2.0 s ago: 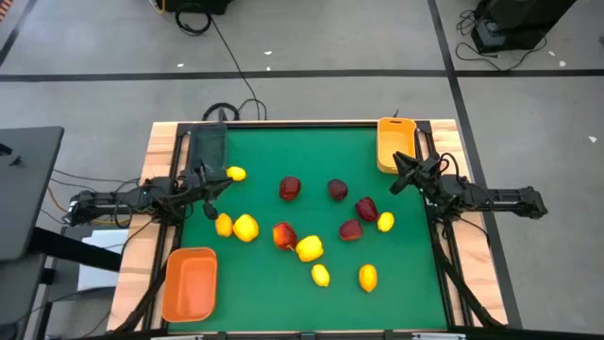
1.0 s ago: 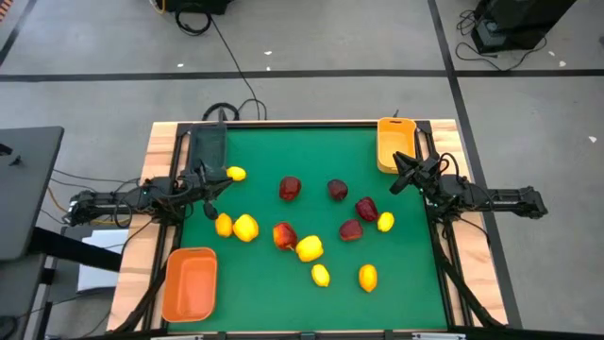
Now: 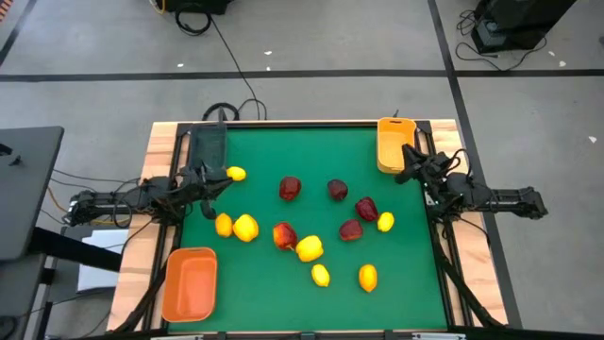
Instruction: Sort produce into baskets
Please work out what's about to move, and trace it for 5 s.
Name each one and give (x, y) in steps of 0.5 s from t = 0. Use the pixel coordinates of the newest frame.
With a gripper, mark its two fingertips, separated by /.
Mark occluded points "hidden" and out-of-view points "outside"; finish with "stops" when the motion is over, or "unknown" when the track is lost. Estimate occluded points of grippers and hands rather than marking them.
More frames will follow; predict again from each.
small yellow lemon: (236, 174) (236, 174) (236, 174) hidden hidden hidden hidden (212, 154) stops
yellow bell pepper: (245, 228) (245, 228) (245, 228) (245, 228) (245, 228) (245, 228) (245, 228) (245, 228) (246, 228) (246, 229) (260, 224)
robot's left gripper: (232, 180)/(233, 182) (237, 167)/(242, 174) (239, 162)/(245, 175) (238, 165)/(239, 178) (243, 158)/(245, 168) (233, 137)/(238, 146) (195, 142)/(207, 151) (205, 169)/(220, 180) (213, 209)/(229, 217) (218, 220)/(233, 230) (215, 223)/(228, 234)
robot's right gripper: (401, 147)/(403, 145) (387, 159)/(390, 156) (372, 175)/(378, 166) (363, 175)/(374, 160) (363, 168)/(373, 156) stops

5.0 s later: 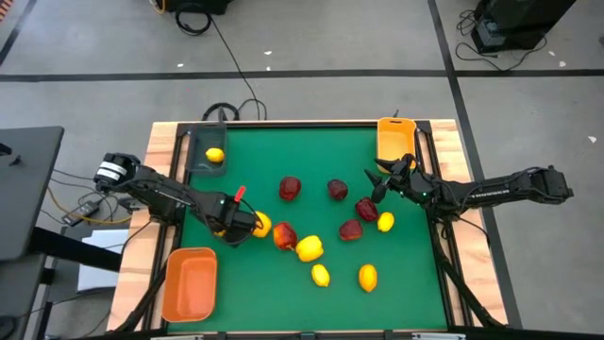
golden yellow lemon: (221, 226) hidden hidden hidden (202, 141) stops
small yellow lemon: (385, 222) (385, 222) (385, 222) (385, 222) (385, 222) hidden hidden hidden (386, 212) (366, 201) (333, 183)
robot's left gripper: (215, 223)/(228, 234) (217, 206)/(227, 217) (211, 155)/(222, 165) (199, 140)/(217, 151) (253, 136)/(265, 151) (279, 168)/(281, 189) (276, 167)/(281, 188) (276, 167)/(281, 187) (277, 165)/(282, 185) (292, 161)/(297, 179) (301, 156)/(302, 178)
robot's right gripper: (364, 169)/(374, 159) (362, 173)/(371, 162) (361, 176)/(368, 165) (361, 175)/(369, 166) (371, 192)/(379, 183) (384, 227)/(394, 216) (384, 225)/(398, 219) (381, 208)/(396, 204) (380, 214)/(391, 210) (346, 179)/(354, 171) (312, 179)/(316, 167)

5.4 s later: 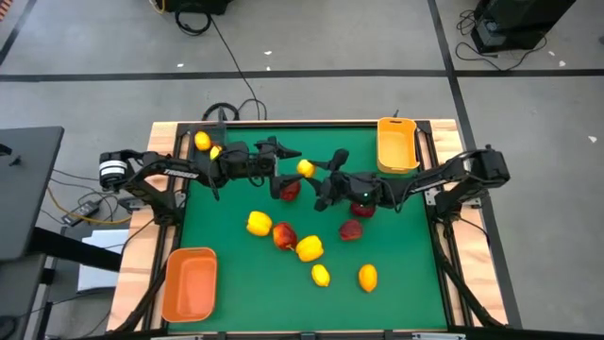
small yellow lemon: (306, 168) (299, 163) (265, 139) hidden hidden hidden (218, 139) stops
robot's left gripper: (302, 154)/(304, 175) (301, 157)/(304, 172) (269, 127)/(278, 135) (229, 124)/(243, 129) (211, 131)/(227, 136) (230, 134)/(246, 145) (274, 185)/(276, 205) (300, 248)/(293, 273) (324, 271)/(316, 292) (328, 264)/(321, 281) (328, 255)/(325, 267)
robot's right gripper: (303, 174)/(307, 161) (295, 172)/(299, 160) (313, 164)/(324, 151) (311, 190)/(317, 176) (313, 191)/(320, 177) (309, 202)/(313, 188) (319, 227)/(324, 215) (343, 243)/(348, 229) (354, 262)/(358, 247) (356, 271)/(361, 256) (357, 271)/(361, 256)

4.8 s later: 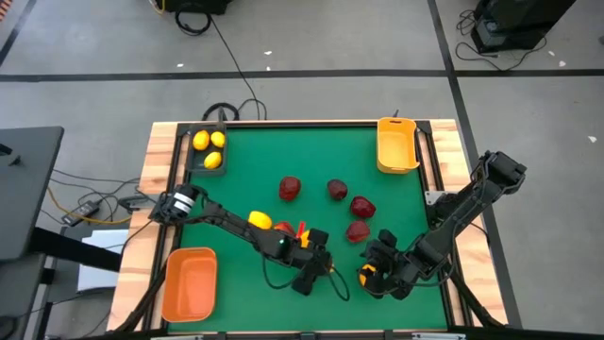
small yellow lemon: (325, 268) hidden (230, 138) hidden hidden hidden (210, 151) stops
orange-yellow lemon: (368, 278) (368, 278) (368, 278) (368, 278) (368, 278) (368, 278) (368, 278) (368, 278) (368, 278) (354, 273) (340, 269)
yellow bell pepper: (311, 242) hidden (319, 234) (323, 237) stops
robot's left gripper: (327, 259)/(324, 271) (320, 213)/(319, 225) (251, 141)/(258, 150) (205, 136)/(215, 141) (210, 143)/(227, 152) (251, 149)/(262, 163) (263, 166)/(270, 182) (271, 195)/(274, 214) (301, 223)/(300, 244) (301, 235)/(300, 256) (299, 243)/(297, 265)
robot's right gripper: (356, 271)/(361, 256) (357, 271)/(363, 257) (360, 273)/(365, 259) (356, 263)/(362, 249) (359, 268)/(364, 254) (363, 277)/(369, 264) (372, 293)/(377, 281) (373, 297)/(378, 286) (368, 281)/(377, 272) (366, 283)/(375, 275) (351, 282)/(360, 273)

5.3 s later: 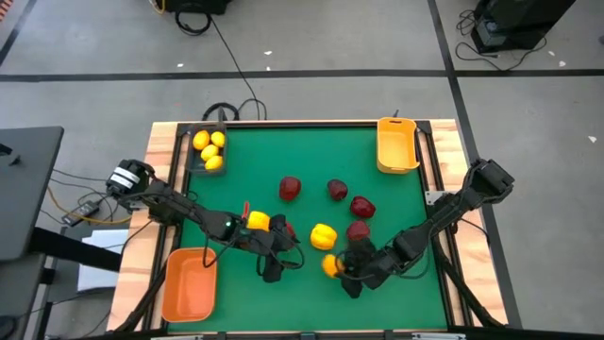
small yellow lemon: (214, 162) (214, 162) (214, 162) (214, 163) (212, 163) hidden (199, 166) stops
orange-yellow lemon: (332, 266) (315, 254) (293, 218) (259, 174) (233, 163) (216, 159) stops
robot's left gripper: (300, 243)/(299, 265) (311, 237)/(310, 258) (308, 225)/(308, 241) (241, 146)/(251, 158) (203, 140)/(219, 147) (208, 143)/(226, 153) (257, 179)/(263, 195) (277, 207)/(280, 224) (274, 211)/(277, 231) (272, 208)/(273, 230) (259, 211)/(260, 232)
robot's right gripper: (335, 276)/(339, 267) (317, 259)/(320, 247) (311, 251)/(315, 239) (314, 252)/(318, 239) (313, 251)/(317, 237) (312, 251)/(315, 237) (308, 234)/(311, 220) (306, 219)/(312, 206) (309, 223)/(315, 211) (315, 228)/(322, 217) (318, 232)/(324, 220)

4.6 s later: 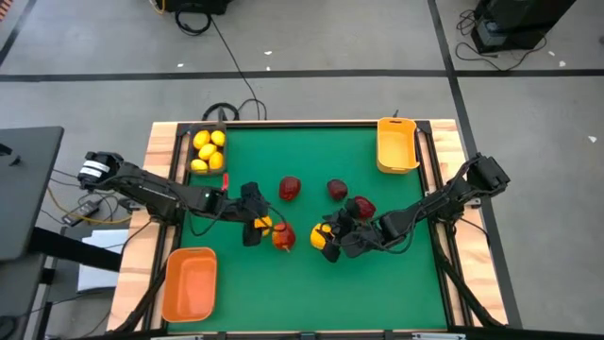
yellow bell pepper: (261, 224) (247, 220) (226, 216) (225, 216) (224, 217) (219, 222) (203, 241) (200, 268) (197, 290) stops
robot's left gripper: (271, 206)/(272, 228) (258, 212)/(259, 233) (258, 212)/(259, 229) (238, 199)/(241, 223) (224, 200)/(229, 223) (219, 205)/(223, 224) (203, 227)/(212, 245) (181, 258)/(195, 279) (189, 248)/(202, 270) (249, 229)/(259, 253) (296, 217)/(301, 241)
robot's right gripper: (316, 230)/(323, 218) (318, 233)/(324, 221) (319, 235)/(325, 222) (324, 240)/(329, 228) (332, 239)/(339, 228) (328, 243)/(333, 231) (325, 252)/(326, 238) (324, 257)/(325, 242) (324, 258)/(324, 243) (343, 250)/(345, 235) (356, 261)/(357, 246)

